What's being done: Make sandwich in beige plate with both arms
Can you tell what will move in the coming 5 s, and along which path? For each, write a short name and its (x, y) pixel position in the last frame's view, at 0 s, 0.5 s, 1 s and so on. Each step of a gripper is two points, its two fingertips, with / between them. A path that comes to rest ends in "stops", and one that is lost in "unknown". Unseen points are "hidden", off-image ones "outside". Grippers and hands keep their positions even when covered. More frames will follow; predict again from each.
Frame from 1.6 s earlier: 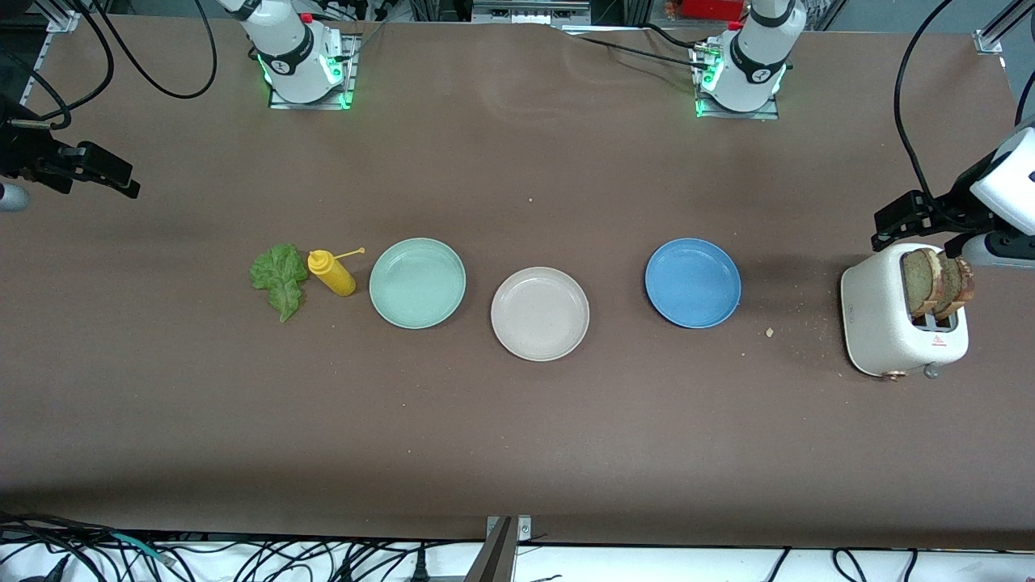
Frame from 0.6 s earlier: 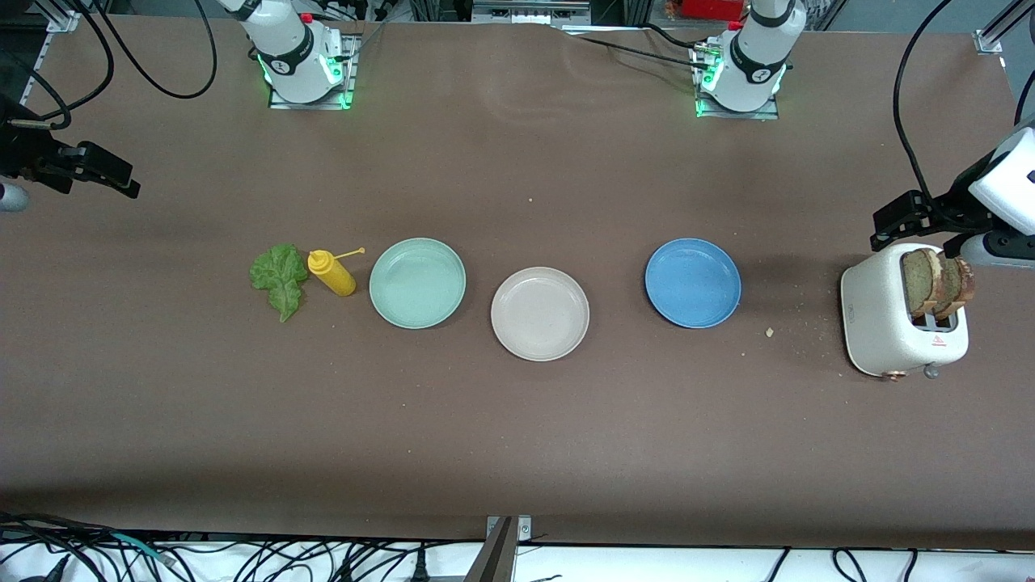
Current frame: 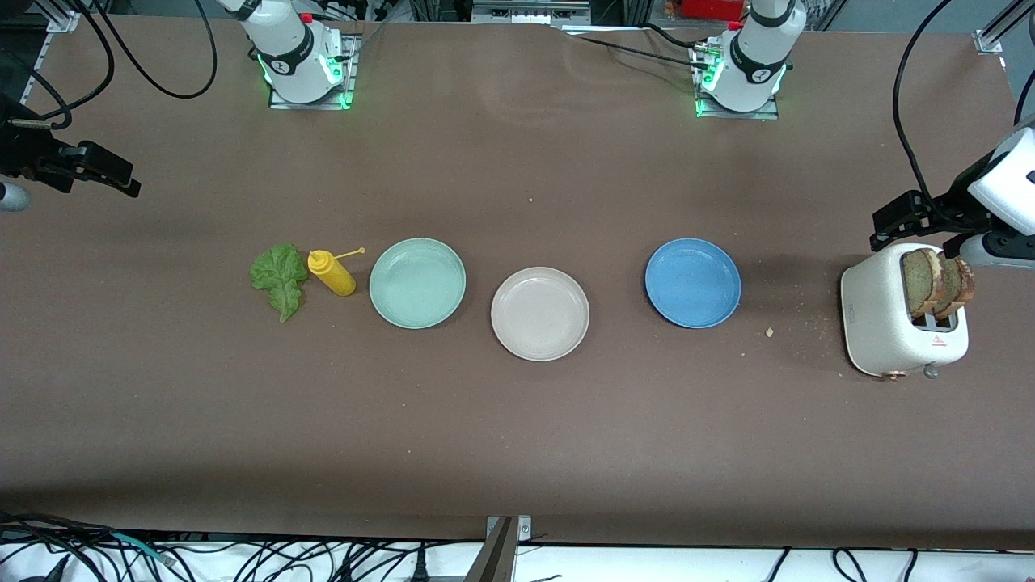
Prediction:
robot's left gripper: (875, 244)/(942, 251) (875, 244)/(942, 251) (874, 244)/(942, 251) (874, 244)/(941, 251) (874, 244)/(941, 251) (872, 247)/(939, 254) (872, 251)/(939, 258) (872, 252)/(939, 258) (872, 252)/(939, 258) (871, 253)/(938, 259) (883, 266)/(947, 268)
robot's right gripper: (72, 187)/(134, 191) (72, 187)/(134, 191) (72, 187)/(134, 191) (72, 187)/(134, 191) (72, 187)/(134, 191) (72, 187)/(134, 191) (72, 187)/(135, 191) (80, 183)/(141, 187) (140, 183)/(200, 178) (148, 239)/(192, 209) (174, 253)/(197, 209)

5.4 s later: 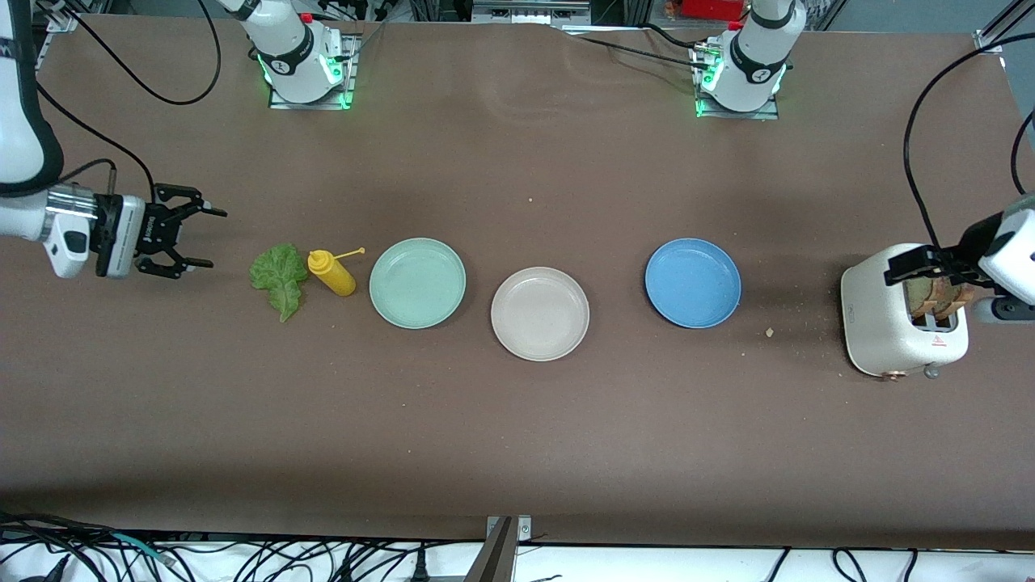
bread slice: (922, 283) (922, 283) (922, 283) (922, 283) (922, 283) (922, 283) (949, 286) (922, 280) (780, 281) (648, 266) (595, 274)
yellow mustard bottle: (332, 272) (332, 272) (332, 272) (332, 272) (332, 272) (335, 275) (332, 278) (302, 284) (267, 285) (233, 274) (241, 269)
robot's left gripper: (890, 278)/(949, 278) (906, 299)/(961, 300) (904, 296)/(957, 300) (895, 288)/(947, 291) (897, 285)/(936, 288) (917, 285)/(925, 287) (968, 283)/(975, 285) (947, 275)/(953, 278) (794, 283)/(798, 285) (650, 270)/(653, 271) (587, 285)/(590, 286)
robot's right gripper: (212, 263)/(225, 216) (252, 288)/(259, 243) (269, 288)/(274, 243) (306, 293)/(308, 250) (332, 293)/(333, 252) (345, 286)/(347, 262) (346, 282)/(346, 269) (321, 287)/(320, 281) (287, 282)/(286, 276) (255, 274)/(254, 268) (254, 264)/(253, 258)

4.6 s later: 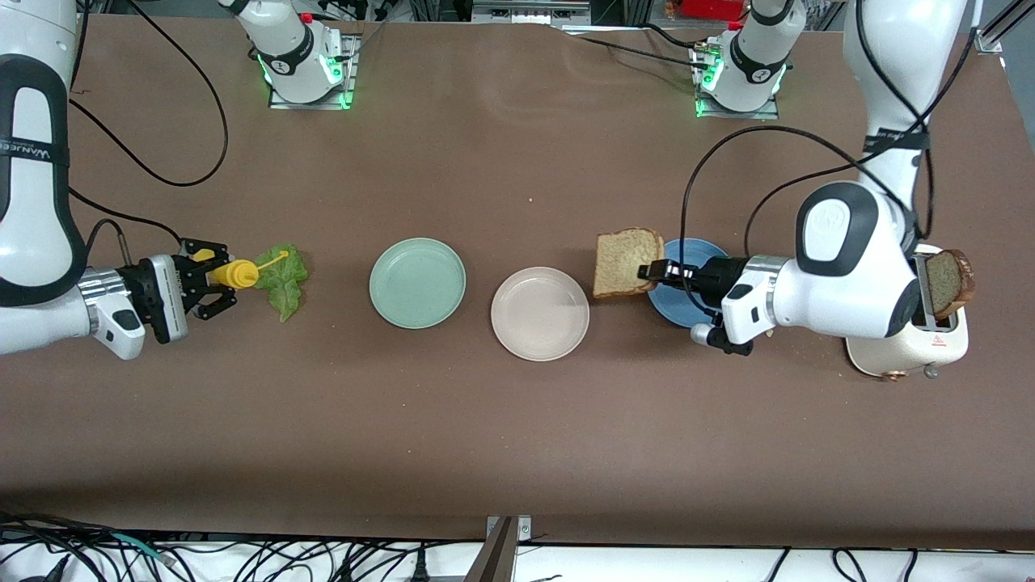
bread slice: (627, 264) (588, 276) (550, 288) (535, 293) (536, 295) (539, 300) stops
yellow mustard bottle: (228, 272) (243, 268) (258, 265) (266, 264) (270, 264) (271, 264) (277, 263) (300, 260) (366, 256) (411, 250) (427, 245)
robot's left gripper: (639, 270)/(642, 272) (577, 288)/(580, 289) (549, 297)/(552, 298) (545, 299)/(548, 301) (547, 301)/(551, 302) (548, 302)/(569, 311) (576, 315)/(605, 328) (644, 330)/(679, 343) (742, 324)/(784, 337) (808, 302)/(857, 313) (852, 292)/(910, 296)
robot's right gripper: (251, 270)/(250, 264) (257, 264)/(257, 258) (270, 262)/(269, 256) (277, 260)/(277, 255) (280, 260)/(280, 254) (281, 260)/(280, 254) (286, 260)/(286, 254) (306, 262)/(306, 256) (376, 260)/(377, 254) (427, 261)/(429, 255) (449, 259)/(450, 254)

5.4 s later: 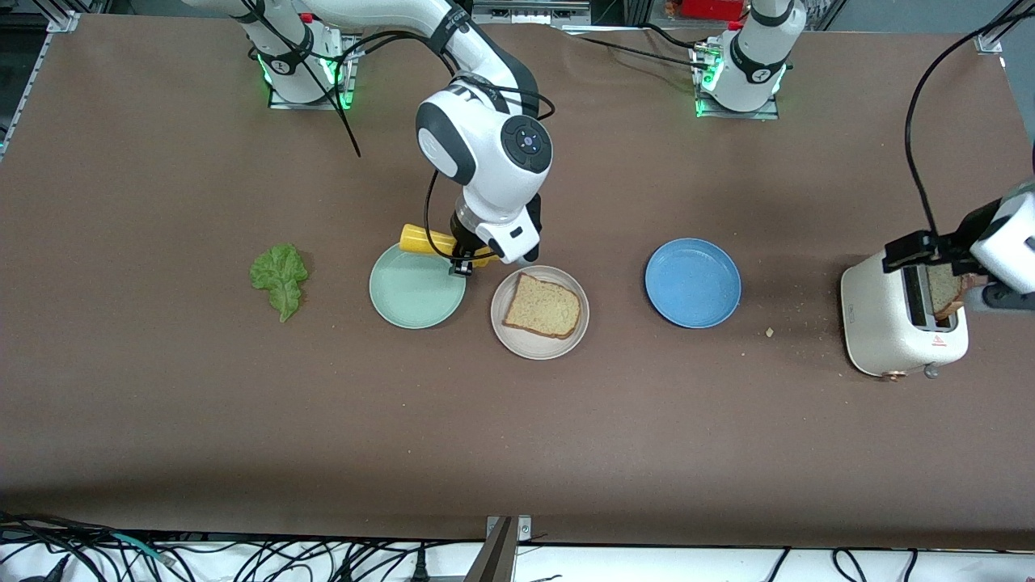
yellow mustard bottle: (437, 244) (435, 243) (407, 264) (379, 286) (315, 312) (314, 307) (309, 281) (331, 272) (325, 274) stops
robot's left gripper: (887, 265)/(951, 268) (897, 221)/(962, 223) (897, 203)/(963, 205) (901, 215)/(967, 216) (890, 225)/(955, 227) (891, 232)/(957, 233) (895, 245)/(960, 245) stops
robot's right gripper: (452, 262)/(452, 256) (450, 262)/(450, 257) (447, 264)/(448, 258) (393, 289)/(395, 283) (327, 313)/(328, 307) (331, 311)/(330, 305) (326, 280)/(325, 275) (345, 269)/(345, 265) (344, 280)/(340, 256) (326, 291)/(320, 250) (288, 297)/(279, 254)

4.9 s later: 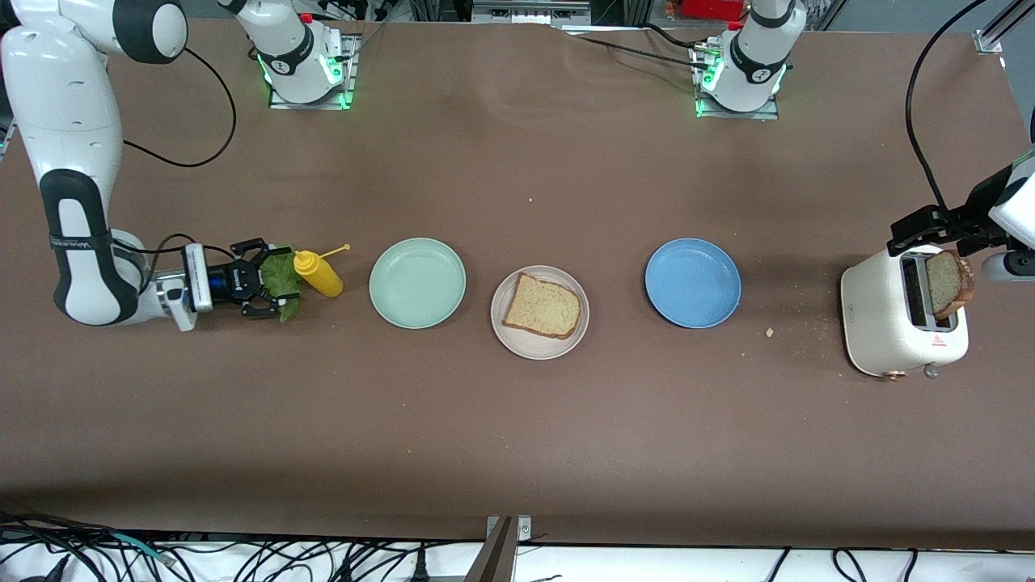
robot's right gripper: (298, 292)/(291, 250) (236, 310)/(231, 263) (191, 313)/(207, 272) (173, 283)/(207, 258) (223, 285)/(260, 270) (243, 281)/(280, 268) (256, 277)/(283, 268) (268, 276)/(268, 276) (268, 276)/(269, 276) (253, 283)/(276, 273) (253, 292)/(276, 278)

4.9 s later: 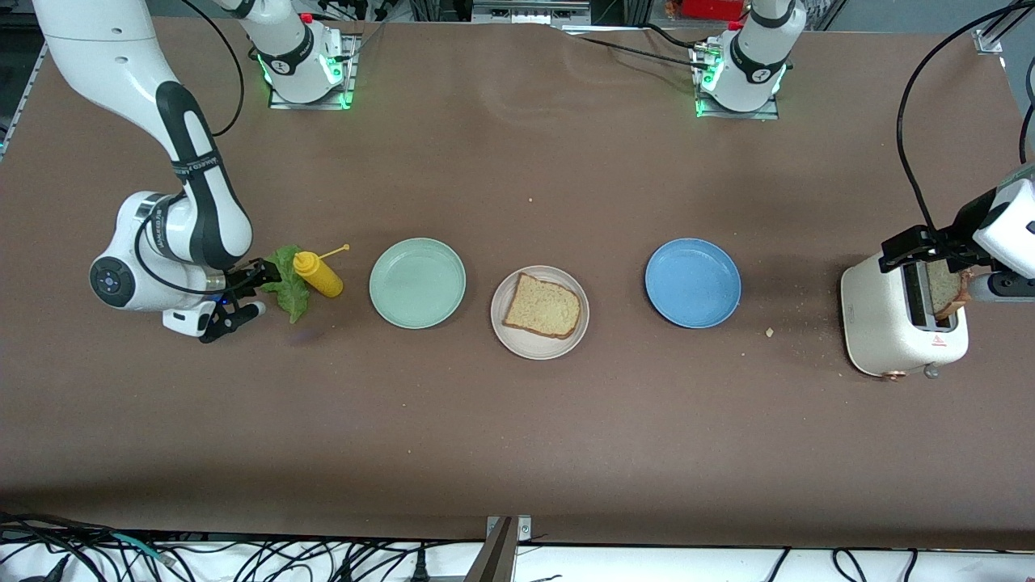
green lettuce leaf: (288, 281) (291, 280) (280, 284) (257, 283) (231, 269) (276, 253) (381, 260) (477, 281) (532, 297) (550, 301) (547, 302)
robot's right gripper: (251, 291)/(275, 277) (265, 287)/(279, 278) (268, 286)/(269, 285) (247, 285)/(248, 285) (212, 269)/(212, 268) (267, 253)/(268, 253) (365, 254)/(366, 254) (478, 284)/(479, 284) (533, 303)/(534, 303) (546, 303)/(547, 303) (544, 304)/(558, 304)

